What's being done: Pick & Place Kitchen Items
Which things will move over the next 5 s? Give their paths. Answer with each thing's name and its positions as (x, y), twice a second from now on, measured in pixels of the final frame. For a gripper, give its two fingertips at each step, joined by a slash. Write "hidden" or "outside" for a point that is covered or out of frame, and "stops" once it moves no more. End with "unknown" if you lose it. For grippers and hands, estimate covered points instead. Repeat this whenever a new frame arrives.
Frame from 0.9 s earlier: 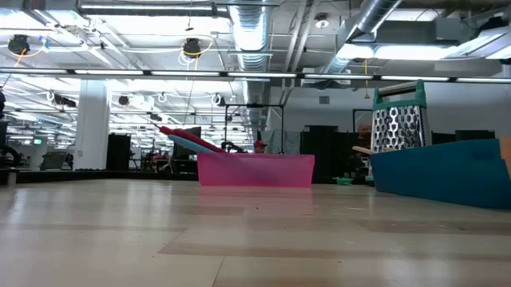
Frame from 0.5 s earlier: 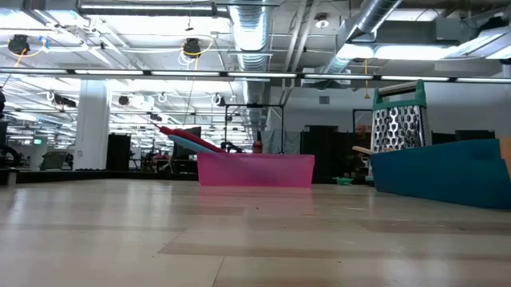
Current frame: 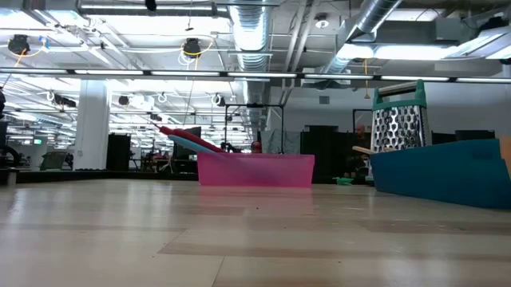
yellow plastic utensil: hidden (222, 3) (225, 48) (229, 92) (232, 136) (231, 142) hidden hidden hidden hidden hidden
robot's left gripper: outside (211, 6)/(212, 4) (215, 13)/(216, 11) (219, 83)/(220, 83) (220, 129)/(221, 129) (220, 132)/(222, 131) (197, 33)/(201, 27) outside (151, 10)/(151, 10) (156, 58)/(156, 58) (149, 33)/(149, 33)
robot's right gripper: outside outside outside outside outside outside outside outside outside (372, 19)/(372, 19) (383, 14)/(383, 14)

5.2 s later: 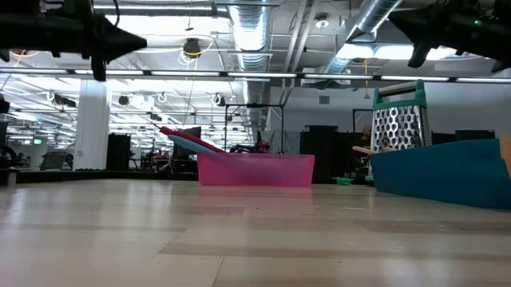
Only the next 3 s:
robot's left gripper: (147, 41)/(147, 41) (146, 66)/(146, 66) (144, 74)/(144, 74) stops
robot's right gripper: (386, 16)/(386, 16) (386, 37)/(386, 37) (386, 53)/(386, 53) (380, 93)/(380, 93) (381, 111)/(382, 112) stops

